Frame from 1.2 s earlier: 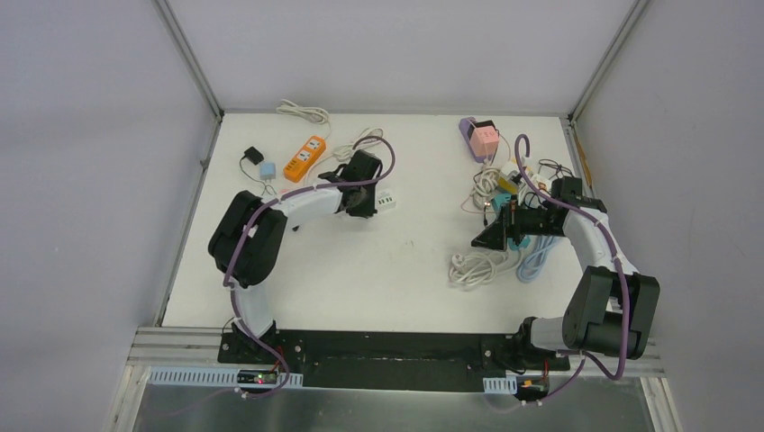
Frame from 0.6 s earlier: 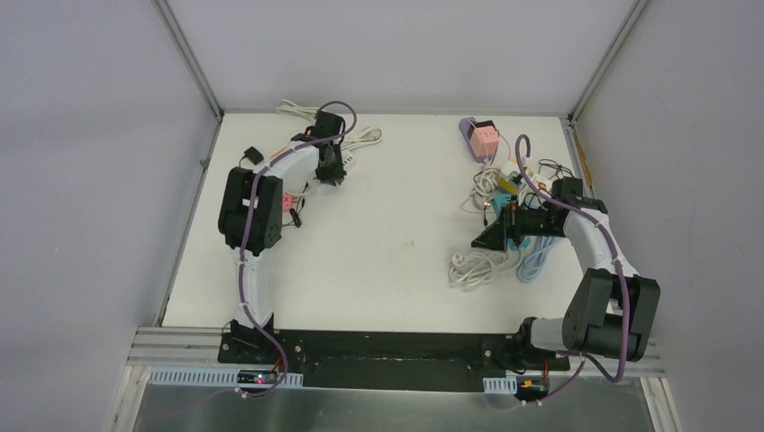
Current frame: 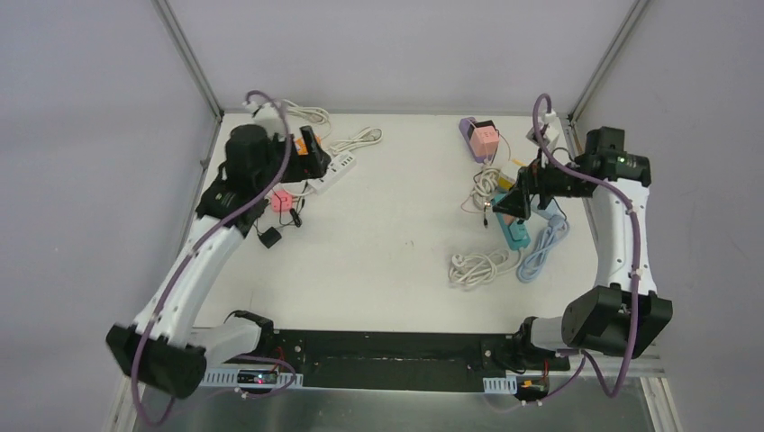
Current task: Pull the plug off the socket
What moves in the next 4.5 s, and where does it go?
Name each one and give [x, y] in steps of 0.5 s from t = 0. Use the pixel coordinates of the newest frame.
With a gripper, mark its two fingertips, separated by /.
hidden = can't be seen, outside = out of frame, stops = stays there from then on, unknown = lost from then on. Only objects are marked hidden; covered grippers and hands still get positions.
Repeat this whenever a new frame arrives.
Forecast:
robot's left gripper: [297, 157]/[328, 156] [272, 190]/[304, 184] [294, 188]/[325, 183] [293, 192]/[326, 187] [281, 200]/[315, 193] [266, 206]/[302, 197] [267, 205]/[303, 197] [272, 203]/[307, 195] [275, 211]/[308, 201] [276, 217]/[308, 207]
robot's right gripper: [494, 207]/[509, 191] [526, 188]/[548, 178] [549, 174]/[579, 167] [570, 147]/[599, 156] [569, 140]/[595, 152] [573, 145]/[601, 161] stops

